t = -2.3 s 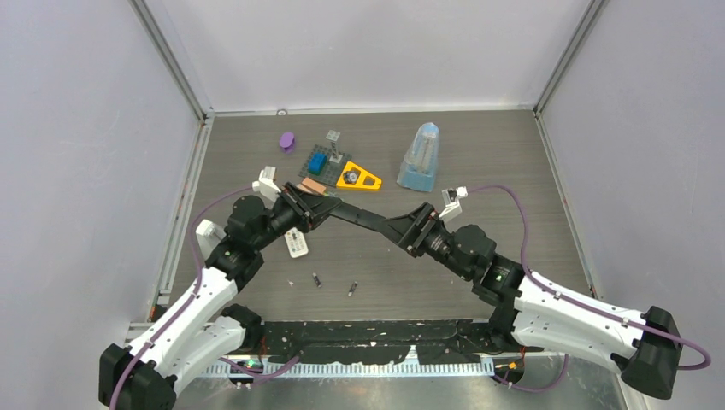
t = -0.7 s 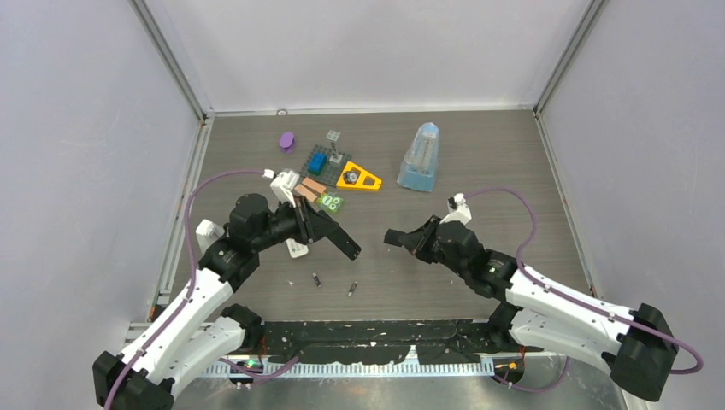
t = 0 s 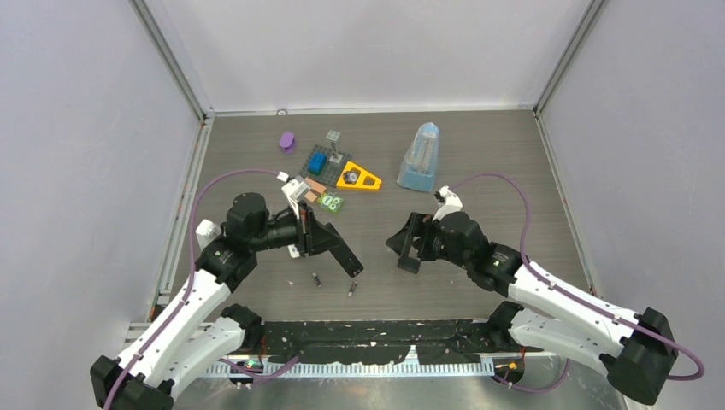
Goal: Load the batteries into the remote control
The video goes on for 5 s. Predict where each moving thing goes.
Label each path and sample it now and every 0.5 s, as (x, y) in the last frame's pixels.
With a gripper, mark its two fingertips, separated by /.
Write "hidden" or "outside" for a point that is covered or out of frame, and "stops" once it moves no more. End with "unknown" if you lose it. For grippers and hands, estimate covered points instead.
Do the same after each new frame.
black remote control: (340, 249) (343, 253) (343, 253) (340, 248) (318, 245) (271, 236) (266, 237) (265, 238) (287, 236) (323, 227) (332, 221)
small dark battery: (316, 279) (316, 279) (316, 279) (316, 279) (316, 279) (316, 279) hidden hidden hidden (362, 223) (350, 230)
left gripper: (340, 240)/(335, 245) (344, 241)/(339, 246) (347, 242)/(341, 246) (348, 240)/(342, 244) (327, 233)/(319, 241) (278, 221)/(270, 235) (272, 221)/(265, 235) (270, 222)/(264, 236) (294, 220)/(287, 232) (331, 210)/(322, 220) (337, 200)/(329, 211)
right gripper: (386, 242)/(401, 256) (358, 257)/(370, 267) (337, 267)/(347, 272) (332, 262)/(343, 269) (326, 264)/(337, 271) (319, 263)/(327, 271) (313, 270)/(321, 277) (314, 275)/(322, 281) (339, 253)/(345, 259) (360, 220)/(363, 226) (347, 227)/(352, 233)

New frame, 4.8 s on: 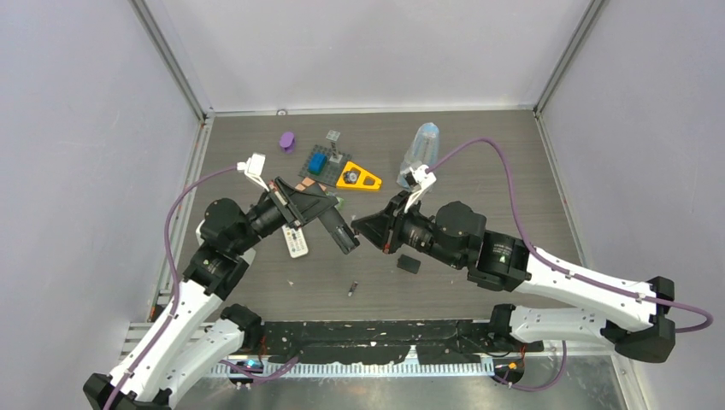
small dark battery: (355, 225) (343, 238) (343, 238) (344, 237) hidden hidden hidden hidden hidden hidden hidden
right gripper: (351, 223)/(356, 229) (340, 233)/(346, 239) (340, 235)/(346, 241) (340, 239)/(346, 244) (339, 238)/(351, 249) (338, 234)/(361, 254) (334, 233)/(358, 251) (328, 226)/(350, 248) (329, 226)/(351, 248) (331, 225)/(350, 244) (334, 225)/(349, 238)

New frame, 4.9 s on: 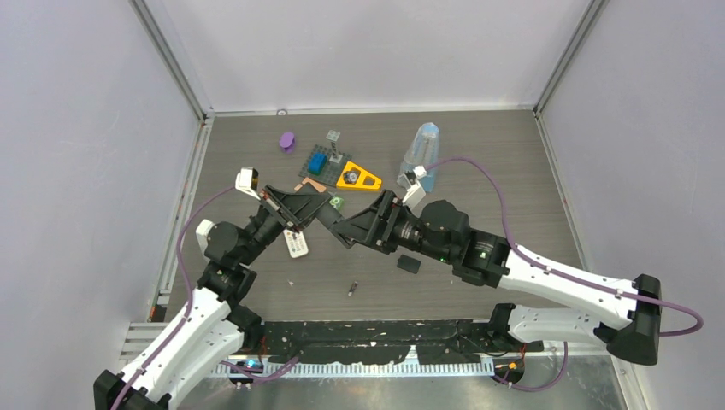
black remote control: (330, 215) (328, 215) (326, 215) (323, 217) (319, 221) (315, 225) (311, 229) (308, 233) (304, 237) (300, 241) (296, 245)
small dark battery: hidden hidden (339, 232) (335, 233) (331, 237) (326, 242) (322, 246) (318, 251) (314, 255) (310, 259) (306, 264)
left gripper: (331, 196)/(324, 207) (330, 195)/(323, 207) (328, 194)/(320, 206) (325, 195)/(317, 208) (322, 199)/(313, 212) (319, 204)/(310, 217) (316, 209)/(307, 221) (313, 214)/(304, 226) (310, 219)/(301, 230) (307, 224)/(298, 234) (304, 229)/(294, 239)
right gripper: (333, 225)/(349, 239) (343, 225)/(352, 234) (348, 226)/(353, 232) (343, 229)/(349, 237) (343, 237)/(350, 244) (344, 245)/(351, 252) (344, 254)/(352, 259) (344, 262)/(353, 267) (344, 270)/(354, 274) (344, 278)/(355, 281) (344, 286)/(355, 289)

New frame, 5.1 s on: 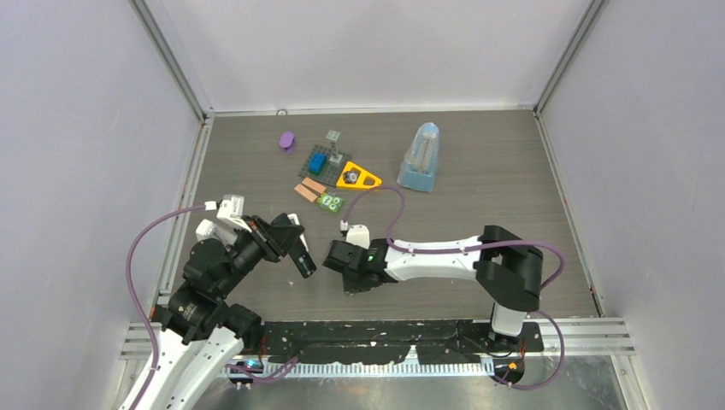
black remote control: (294, 246) (294, 244) (294, 242) (301, 243) (312, 246) (321, 248) (325, 247) (330, 248) stops
small dark battery: (305, 265) (305, 263) (305, 261) (310, 263) (318, 266) (326, 268) (331, 268) (336, 268) stops
left gripper: (304, 230)/(293, 240) (303, 227)/(293, 238) (303, 225)/(293, 236) (310, 227)/(300, 237) (323, 231)/(313, 239) (333, 233)/(322, 240) (336, 232)/(325, 239) stops
right gripper: (344, 289)/(356, 291) (345, 290)/(356, 291) (345, 291)/(357, 291) (348, 284)/(356, 285) (349, 271)/(354, 274) (348, 264)/(352, 269) (343, 263)/(347, 269) stops

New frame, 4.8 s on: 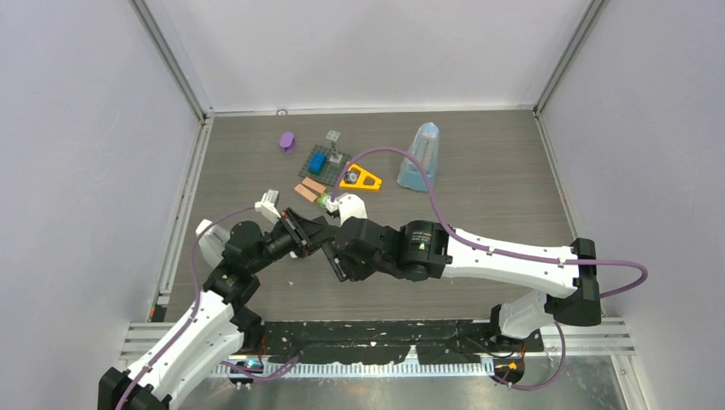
small dark battery: hidden hidden (346, 266) (347, 267) (349, 268) (350, 270) (352, 271) (353, 272) (355, 273) stops
right gripper: (338, 263)/(344, 272) (341, 261)/(348, 270) (344, 258)/(351, 266) (347, 259)/(354, 267) (349, 260)/(356, 268) (352, 261)/(358, 270) (354, 261)/(361, 271) (357, 262)/(363, 272) (359, 263)/(366, 273) stops

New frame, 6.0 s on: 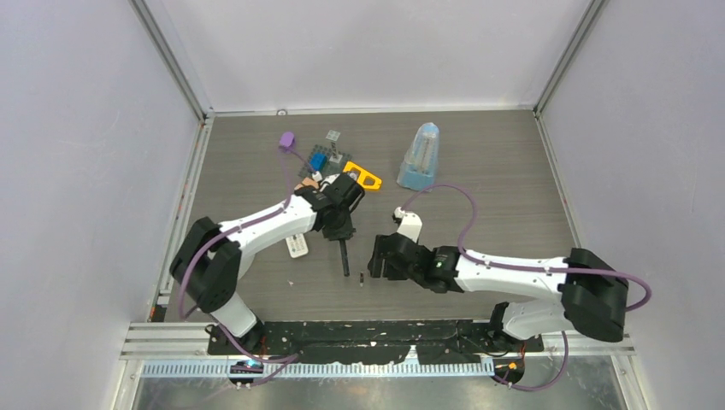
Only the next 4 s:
black remote control: (343, 246) (331, 241) (320, 243) (317, 247) (322, 247) (336, 247) (351, 247) (358, 247) (359, 249)
left gripper: (346, 238)/(339, 238) (335, 234)/(328, 234) (323, 237)/(315, 238) (321, 240)/(313, 241) (325, 240)/(317, 241) (340, 234)/(333, 239) (355, 227)/(349, 236) (362, 224)/(356, 234) (362, 226)/(357, 236)
right gripper: (369, 266)/(375, 277) (359, 285)/(372, 286) (360, 298)/(374, 296) (362, 299)/(373, 298) (365, 297)/(373, 297) (364, 285)/(371, 288) (363, 273)/(370, 279) stops

